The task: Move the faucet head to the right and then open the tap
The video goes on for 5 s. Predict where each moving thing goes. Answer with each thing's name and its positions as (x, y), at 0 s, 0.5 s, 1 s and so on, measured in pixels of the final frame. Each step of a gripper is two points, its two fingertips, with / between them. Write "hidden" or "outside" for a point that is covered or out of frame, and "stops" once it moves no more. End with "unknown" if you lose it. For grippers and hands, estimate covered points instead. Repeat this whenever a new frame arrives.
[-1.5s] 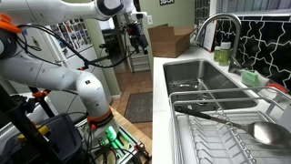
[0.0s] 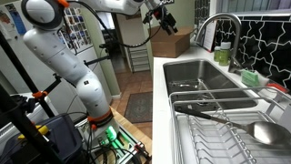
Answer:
gripper: (177, 32)/(171, 34) (191, 32)/(186, 33) (193, 32)/(188, 32) (198, 32)/(194, 31) (203, 33)/(199, 32) (204, 34)/(201, 33) (204, 36)/(200, 35) (205, 37)/(201, 36) (206, 39)/(202, 38) (207, 39)/(202, 39) (202, 39)/(197, 38)

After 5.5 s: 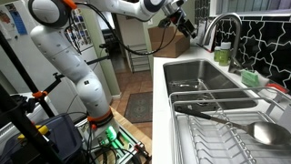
gripper: (195, 37)/(188, 37) (197, 37)/(189, 36) (201, 38)/(193, 37) (226, 45)/(211, 43) (234, 46)/(217, 44) (236, 46)/(218, 44) (238, 53)/(221, 50) (244, 56)/(225, 54) (248, 58)/(228, 56) stops

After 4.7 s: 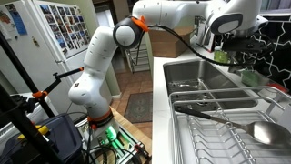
gripper: (247, 58)/(228, 56) (251, 58)/(232, 57) (252, 58)/(233, 57) (255, 57)/(236, 57) (256, 58)/(236, 57) (254, 57)/(234, 57) (248, 57)/(229, 55) (227, 55)/(209, 51) (218, 52)/(201, 48) (218, 52)/(201, 48) (214, 32)/(196, 30)

